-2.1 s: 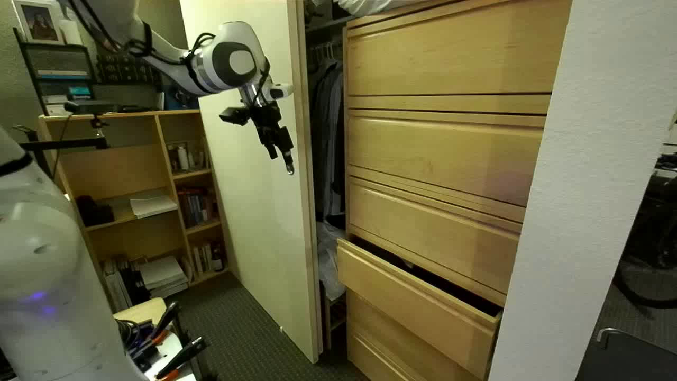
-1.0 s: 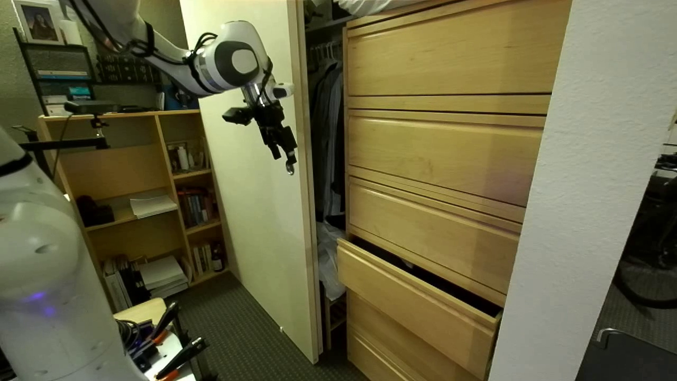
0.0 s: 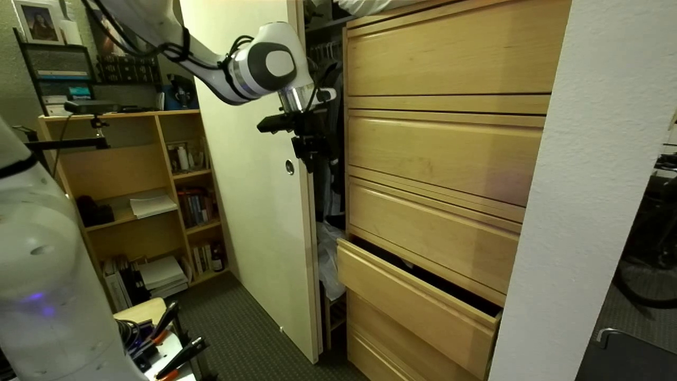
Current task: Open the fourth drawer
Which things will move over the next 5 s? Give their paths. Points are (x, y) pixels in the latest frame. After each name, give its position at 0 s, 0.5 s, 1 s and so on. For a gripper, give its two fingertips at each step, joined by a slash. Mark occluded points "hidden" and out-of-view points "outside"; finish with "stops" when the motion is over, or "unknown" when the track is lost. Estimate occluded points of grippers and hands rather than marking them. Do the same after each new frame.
gripper: (334, 173)/(313, 172) (353, 179)/(329, 181) (363, 181)/(338, 183) (376, 190)/(350, 191) (376, 190)/(351, 191) (376, 190)/(350, 191) (373, 207)/(346, 208) (376, 225)/(348, 227) (387, 242)/(359, 245) (393, 245)/(365, 248) (388, 248)/(362, 250)

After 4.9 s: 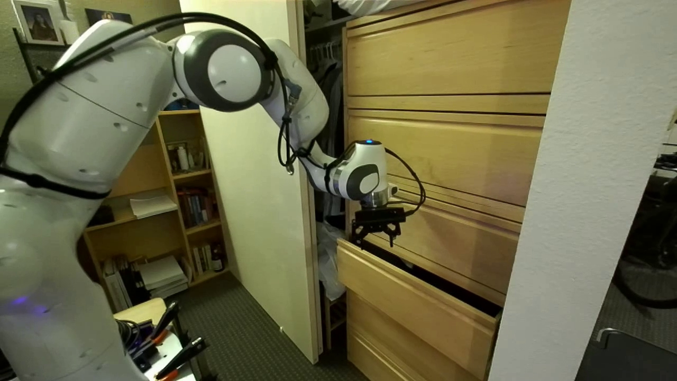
gripper: (390, 246)/(363, 248) (382, 257)/(357, 260) (380, 260)/(356, 264) (380, 259)/(356, 264) (380, 259)/(356, 264) (380, 259)/(356, 264) (380, 259)/(356, 264) (380, 259)/(356, 264) (382, 261)/(359, 268) (389, 260)/(369, 270) (390, 261)/(371, 271)

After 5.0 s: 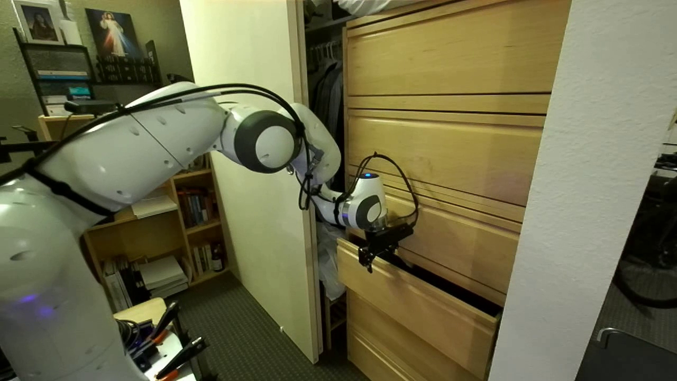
light wooden drawer: (417, 304) (417, 304) (416, 305) (414, 306) (412, 307) (409, 310) (405, 312) stops
gripper: (390, 261)/(371, 271) (388, 262)/(368, 272) (375, 263)/(355, 270) (368, 265)/(347, 271) (364, 267)/(343, 272) (351, 265)/(330, 271) (339, 260)/(319, 265) (340, 258)/(319, 263) (339, 260)/(319, 265) (343, 267)/(324, 274) (336, 270)/(317, 277)

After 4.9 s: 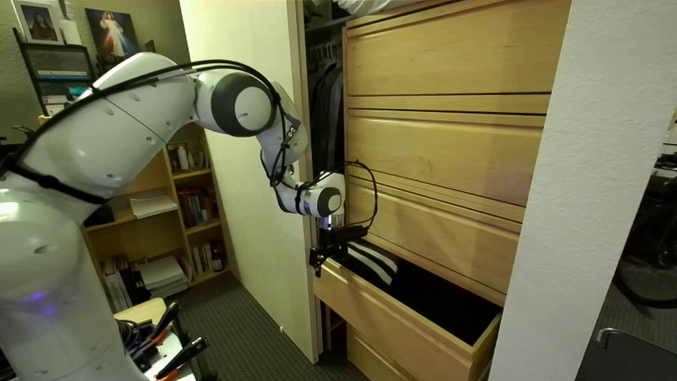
light wooden drawer: (403, 313) (397, 317) (393, 319) (391, 320) (389, 321) (386, 321) (384, 322) stops
gripper: (339, 269)/(319, 276) (321, 277)/(301, 282) (313, 283)/(293, 288) (309, 287)/(288, 291) (303, 290)/(282, 294) (297, 294)/(276, 298) (294, 296)/(272, 299) (288, 298)/(266, 302) stops

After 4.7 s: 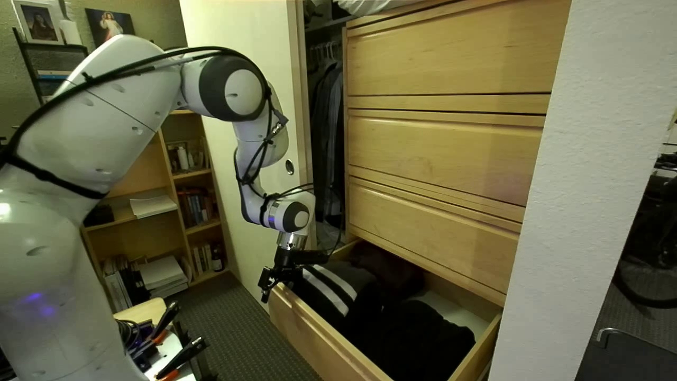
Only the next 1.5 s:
gripper: (286, 299)/(265, 302) (288, 298)/(267, 302) (307, 283)/(286, 288) (318, 258)/(296, 264)

